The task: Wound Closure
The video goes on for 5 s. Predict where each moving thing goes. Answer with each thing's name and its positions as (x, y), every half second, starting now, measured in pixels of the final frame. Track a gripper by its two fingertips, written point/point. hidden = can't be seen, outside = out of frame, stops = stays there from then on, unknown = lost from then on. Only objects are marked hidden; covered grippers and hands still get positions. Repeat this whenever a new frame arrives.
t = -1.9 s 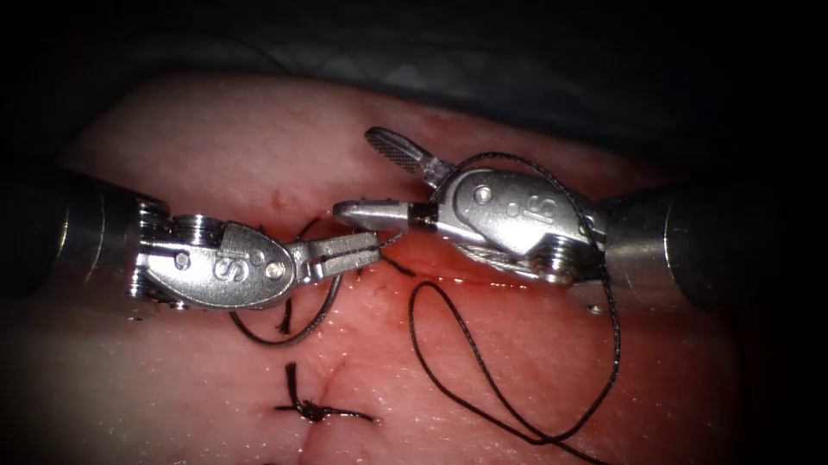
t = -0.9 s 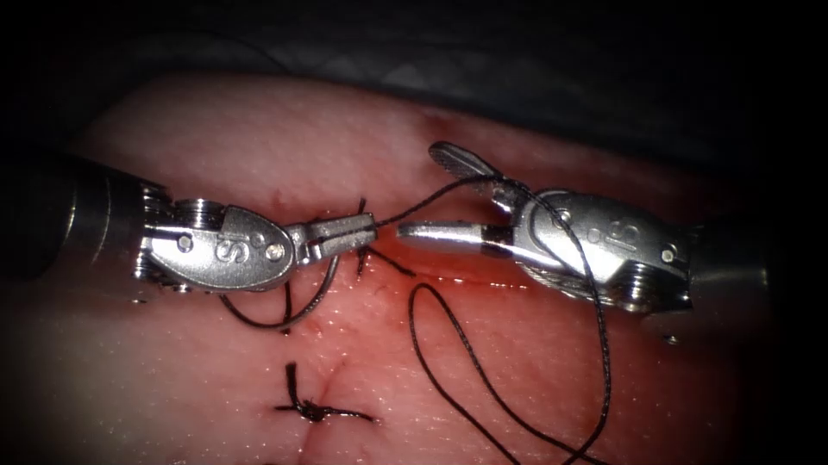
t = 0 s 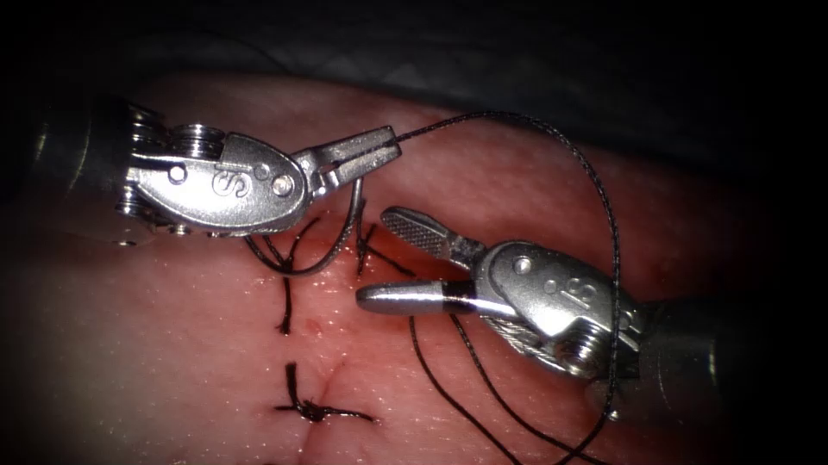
curved suture needle: (310, 235) (362, 227) (405, 209) (433, 185) (461, 175) (489, 165) (479, 217) (437, 220) (437, 237) (437, 255) (436, 255)
black suture thread: (520, 294) (527, 286) (517, 293) (511, 311) (545, 313) (580, 315) (580, 323) (567, 323) (570, 330) stops
left gripper: (392, 132)/(400, 152) (413, 131)/(421, 152) (412, 121)/(448, 189) (388, 113)/(454, 256) (382, 129)/(412, 290) (376, 145)/(370, 323) (410, 123)/(371, 278) (436, 217)/(374, 353) (432, 251)/(385, 341) (428, 285)/(397, 329) (423, 296)/(404, 313)
right gripper: (384, 214)/(357, 298) (351, 214)/(336, 260) (351, 203)/(344, 224) (398, 183)/(394, 207) (438, 180)/(443, 207) (477, 177)/(493, 208) (474, 239)/(492, 269) (431, 245)/(448, 276) (427, 263)/(446, 295) (424, 281)/(444, 313) (445, 260)/(466, 300)

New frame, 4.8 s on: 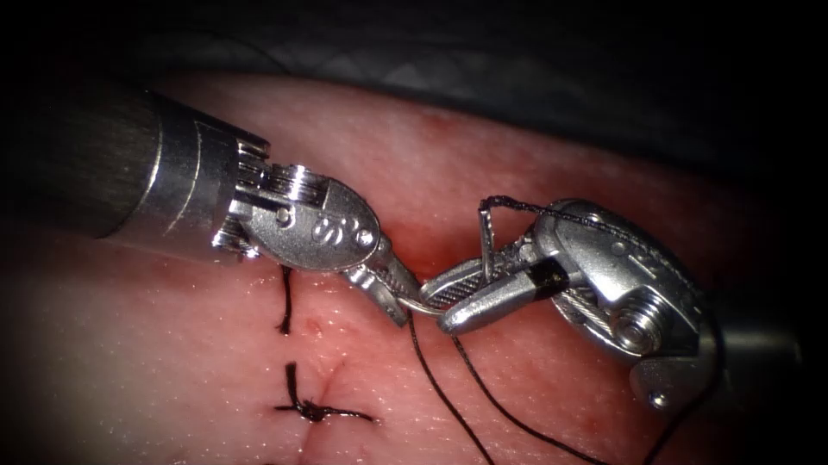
curved suture needle: (437, 266) (435, 239) (433, 212) (448, 196) (448, 191) (445, 188) (451, 187) (463, 199) (483, 207) (489, 207) (492, 207)
black suture thread: (574, 341) (566, 322) (557, 302) (556, 279) (550, 267) (543, 261) (544, 262) (550, 267) (559, 271) stops
left gripper: (426, 305)/(404, 322) (420, 282)/(404, 301) (414, 259)/(404, 280) (424, 250)/(422, 268) (428, 236)/(434, 253) (431, 221)/(443, 238) (442, 219)/(457, 236) (452, 230)/(470, 248) (468, 234)/(486, 252) stops
right gripper: (422, 292)/(442, 324) (480, 212)/(501, 263) (538, 133)/(560, 202) (643, 62)/(651, 143) (664, 119)/(661, 186) (633, 186)/(621, 236) (540, 166)/(511, 213) (552, 132)/(493, 199) (520, 139)/(459, 208) (508, 136)/(454, 194) (498, 139)/(453, 181)

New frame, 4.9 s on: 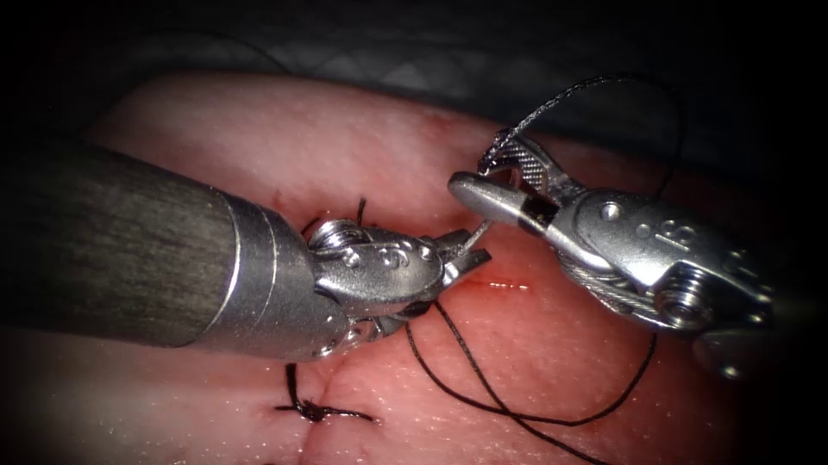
curved suture needle: (492, 207) (492, 208) (498, 230) (526, 198) (573, 178) (647, 194) hidden (656, 167) (551, 166) (479, 175) (440, 189)
black suture thread: (556, 274) (564, 274) (567, 284) (565, 294) (572, 304) (616, 310) (629, 310) (601, 306) (596, 288) (581, 265) (561, 260)
left gripper: (470, 236)/(489, 256) (472, 232)/(492, 253) (423, 204)/(507, 289) (364, 188)/(444, 315) (329, 182)/(397, 332) (375, 215)/(410, 322) (403, 264)/(420, 332) (418, 301)/(422, 329) (414, 286)/(416, 301) (411, 285)/(412, 297) (405, 298)/(405, 309)
right gripper: (501, 136)/(450, 183) (489, 151)/(462, 169) (512, 145)/(493, 164) (538, 112)/(523, 135) (582, 93)/(570, 118) (652, 114)/(639, 139) outside (662, 98)/(652, 118) (540, 93)/(529, 120) (459, 104)/(452, 131) (414, 122)/(409, 148)

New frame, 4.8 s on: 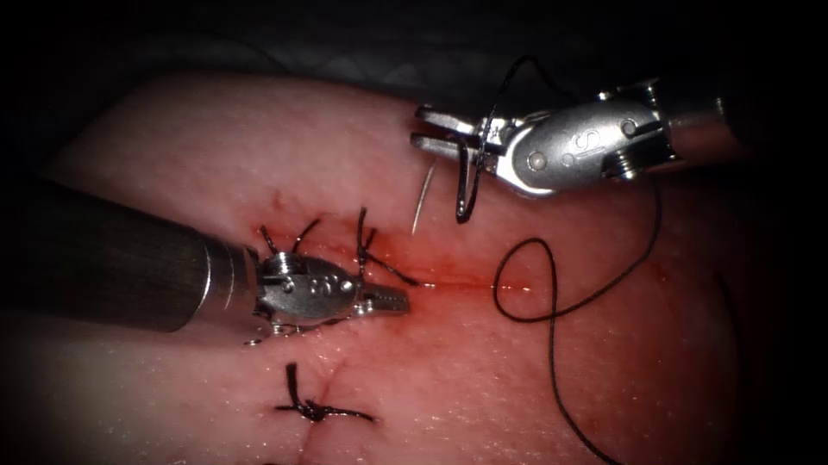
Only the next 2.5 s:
curved suture needle: (442, 181) (437, 202) (434, 222) (437, 229) (440, 226) (441, 222)
black suture thread: (564, 256) (556, 267) (550, 279) stops
left gripper: (406, 296)/(408, 306) (402, 301)/(402, 313) (397, 306)/(395, 318) (392, 308)/(391, 320) stops
right gripper: (418, 112)/(413, 139) (407, 136)/(404, 160) (402, 160)/(400, 182) (405, 168)/(402, 192) (408, 164)/(405, 188) (410, 159)/(408, 183)

